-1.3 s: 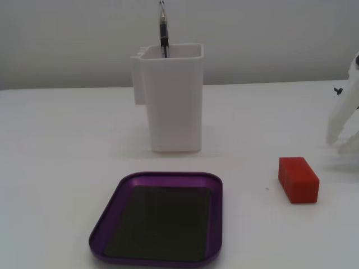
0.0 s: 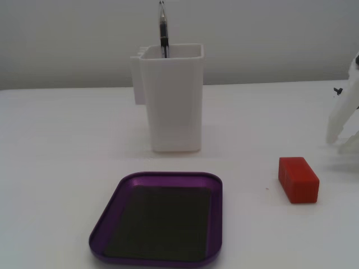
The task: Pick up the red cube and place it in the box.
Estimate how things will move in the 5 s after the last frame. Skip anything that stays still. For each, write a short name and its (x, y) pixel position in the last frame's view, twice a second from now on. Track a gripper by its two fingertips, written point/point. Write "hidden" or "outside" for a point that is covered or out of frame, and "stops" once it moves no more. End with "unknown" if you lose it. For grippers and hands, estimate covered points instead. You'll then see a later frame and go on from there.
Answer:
red block: (298, 180) (298, 180) (298, 180) (298, 180) (298, 180) (298, 180) (298, 180) (316, 170) (328, 157) (304, 149) (209, 186)
white robot gripper: (330, 142)/(340, 151) (322, 136)/(331, 145) (316, 115)/(322, 125) (288, 115)/(326, 129) (270, 145)/(332, 156) (269, 178)/(335, 185) (265, 188)/(329, 192) (292, 181)/(340, 183) (310, 169)/(348, 170) (278, 159)/(327, 163) (179, 198)/(227, 212)

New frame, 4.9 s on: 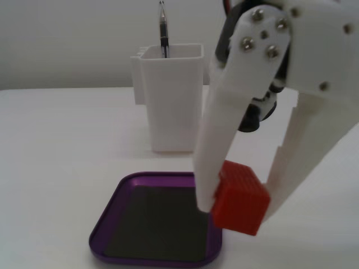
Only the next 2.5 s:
red block: (238, 197) (202, 207) (198, 209) (194, 211) (189, 229) (189, 229)
white robot gripper: (205, 211)/(262, 221) (176, 218)/(221, 228) (174, 221)/(217, 229) (168, 218)/(214, 226) (161, 204)/(220, 213) (186, 157)/(256, 163)

